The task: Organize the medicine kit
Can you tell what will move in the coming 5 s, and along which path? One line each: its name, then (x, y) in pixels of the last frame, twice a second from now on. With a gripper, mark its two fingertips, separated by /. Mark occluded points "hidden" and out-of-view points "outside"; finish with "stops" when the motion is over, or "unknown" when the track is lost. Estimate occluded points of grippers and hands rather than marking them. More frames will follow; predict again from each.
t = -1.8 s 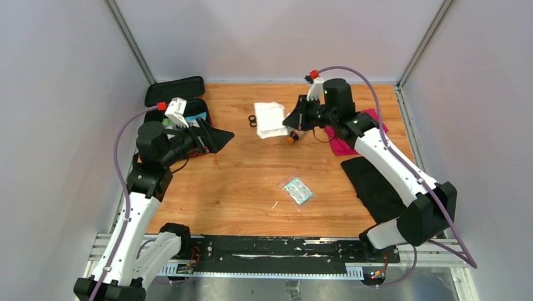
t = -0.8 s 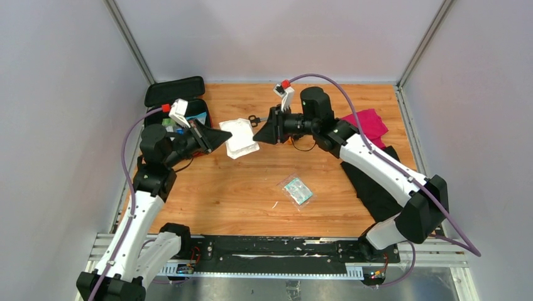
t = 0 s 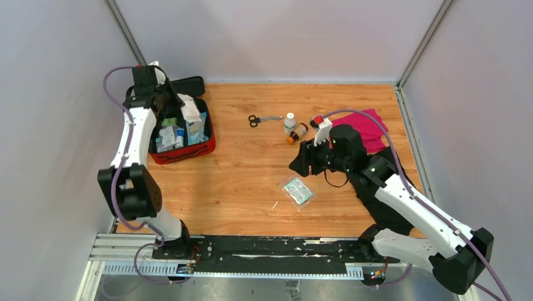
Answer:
white gauze pack: (189, 109) (198, 124) (197, 125) (197, 125) hidden (197, 125) stops
black-handled scissors: (262, 121) (262, 121) (262, 121) (262, 121) (262, 121) (262, 121) (262, 121) (262, 122) (259, 132) (252, 160) (252, 182)
robot's left gripper: (182, 104)/(183, 103) (192, 119)/(194, 118) (176, 121)/(190, 117) (213, 100)/(230, 102) (245, 110)/(262, 117) (259, 108)/(275, 115) (262, 112)/(277, 119) (259, 117)/(271, 123) (253, 136)/(259, 139) (247, 163)/(253, 166) (247, 183)/(253, 185)
robot's right gripper: (289, 166)/(299, 160) (297, 170)/(307, 165) (296, 171)/(307, 166) (301, 168)/(313, 165) (309, 173)/(321, 169) (311, 177)/(323, 173) (316, 178)/(329, 175) (318, 180)/(330, 176) (320, 185)/(332, 181) (317, 185)/(330, 182) (306, 184)/(318, 182)

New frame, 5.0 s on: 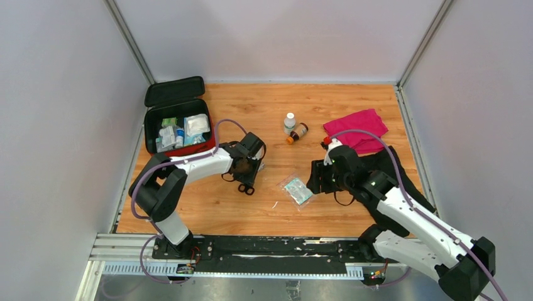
black-handled scissors: (252, 181) (257, 186) (261, 191) (263, 194) (264, 195) (264, 195) (263, 195) (263, 191) (263, 170) (273, 159) (275, 160)
robot's left gripper: (247, 183)/(253, 185) (256, 189)/(261, 191) (258, 193)/(263, 195) (260, 196)/(265, 197) (260, 196)/(265, 197) (260, 196)/(265, 198) (259, 196)/(264, 198) (261, 175)/(276, 181) (253, 170)/(269, 177) (253, 161)/(266, 170) (266, 161)/(273, 170)
robot's right gripper: (307, 184)/(319, 182) (297, 185)/(308, 183) (286, 179)/(296, 180) (280, 177)/(287, 181) (268, 190)/(275, 195) (263, 190)/(267, 193) (264, 193)/(264, 193) (263, 189)/(263, 189) (262, 169)/(262, 169) (273, 157)/(273, 157) (274, 160)/(274, 160)

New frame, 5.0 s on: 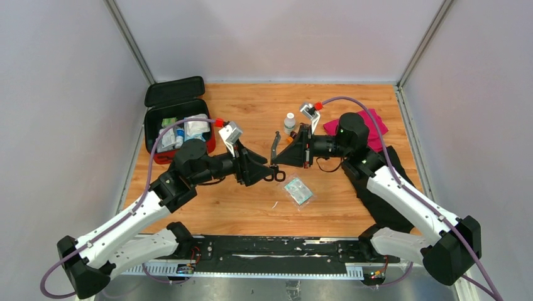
black-handled scissors: (275, 160) (275, 158) (263, 149) (237, 134) (213, 131) (189, 128) hidden hidden hidden hidden hidden
robot's left gripper: (267, 161)/(274, 170) (276, 167)/(277, 170) (273, 166)/(274, 166) (217, 125)/(218, 125) (183, 114)/(184, 113) (186, 129)/(189, 128) (172, 127)/(183, 122) (188, 129)/(201, 125) (214, 153)/(226, 151) (203, 156)/(217, 156) (200, 156)/(215, 156)
robot's right gripper: (274, 160)/(274, 160) (273, 157)/(273, 157) (279, 155)/(283, 148) (290, 156)/(299, 151) (295, 163)/(304, 159) (294, 166)/(303, 163) (299, 167)/(310, 165) (306, 167)/(321, 166) (312, 160)/(330, 165) (298, 139)/(314, 147) (292, 136)/(307, 143)

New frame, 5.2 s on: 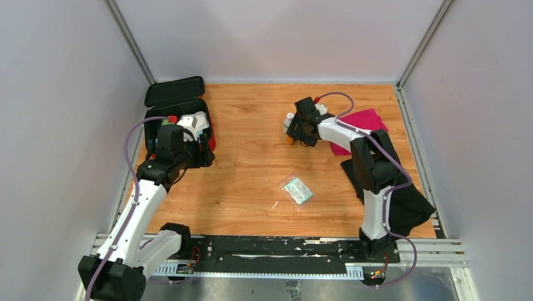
brown bottle with orange cap: (297, 133) (300, 145) (303, 156) (282, 160) (253, 162) (236, 163) (220, 152) (183, 128) (168, 129) (164, 132) (162, 133)
robot's left gripper: (200, 156)/(214, 156) (200, 156)/(214, 156) (207, 158)/(221, 158) (222, 155)/(235, 148) (231, 153)/(241, 145) (235, 150)/(240, 146) (223, 140)/(231, 135) (173, 110)/(184, 106) (160, 124)/(171, 123) (155, 129)/(166, 129) (152, 126)/(171, 125)
robot's right gripper: (291, 135)/(305, 142) (297, 139)/(306, 143) (299, 156)/(308, 158) (268, 170)/(275, 167) (239, 166)/(244, 163) (234, 168)/(239, 165) (249, 164)/(260, 155) (274, 177)/(287, 168) (282, 184)/(297, 175) (285, 185)/(299, 177) (288, 183)/(303, 175)

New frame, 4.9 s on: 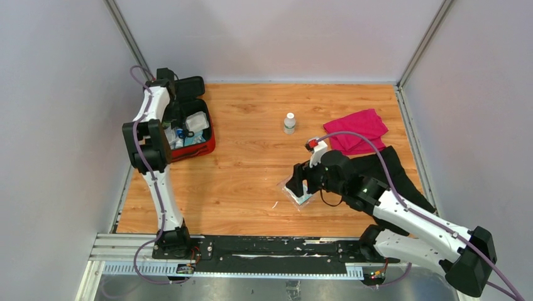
white bottle with green label: (289, 123) (289, 123) (289, 123) (289, 123) (289, 123) (289, 123) (291, 125) (289, 131) (255, 117) (238, 119) (227, 120)
robot's left gripper: (152, 128)/(170, 128) (165, 122)/(186, 115) (181, 148)/(201, 140) (181, 157)/(201, 151) (181, 157)/(201, 151) (181, 157)/(201, 151) (182, 158)/(202, 151) (196, 154)/(211, 144) (223, 136)/(226, 120) (224, 123)/(222, 104) (224, 121)/(221, 107)
robot's right gripper: (287, 183)/(302, 175) (299, 169)/(320, 163) (292, 138)/(315, 135) (283, 121)/(303, 118) (283, 119)/(295, 117) (284, 120)/(297, 117) (289, 119)/(296, 118) (290, 125)/(297, 124) (258, 116)/(264, 113) (234, 123)/(241, 116) (229, 126)/(236, 119)

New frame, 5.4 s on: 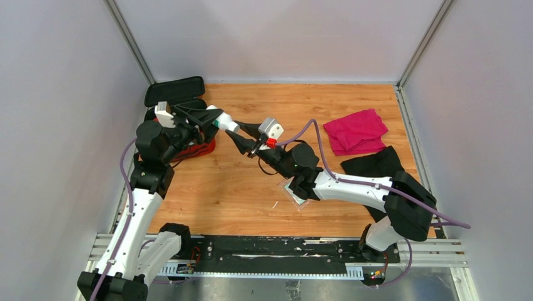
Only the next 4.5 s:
white bottle with green label: (223, 120) (225, 123) (220, 123) (205, 121) (192, 121) (183, 121) (179, 120) (177, 119) hidden hidden
robot's left gripper: (224, 121)/(222, 110) (224, 122)/(222, 113) (225, 126)/(226, 116) (194, 107)/(203, 102) (181, 115)/(192, 113) (178, 117)/(189, 115) (173, 114)/(184, 113) (175, 117)/(185, 119) (179, 111)/(187, 118) (176, 104)/(189, 115)
robot's right gripper: (226, 130)/(232, 122) (225, 132)/(234, 122) (241, 144)/(261, 124) (270, 171)/(290, 155) (283, 186)/(303, 172) (285, 190)/(306, 176) (285, 192)/(306, 178) stops

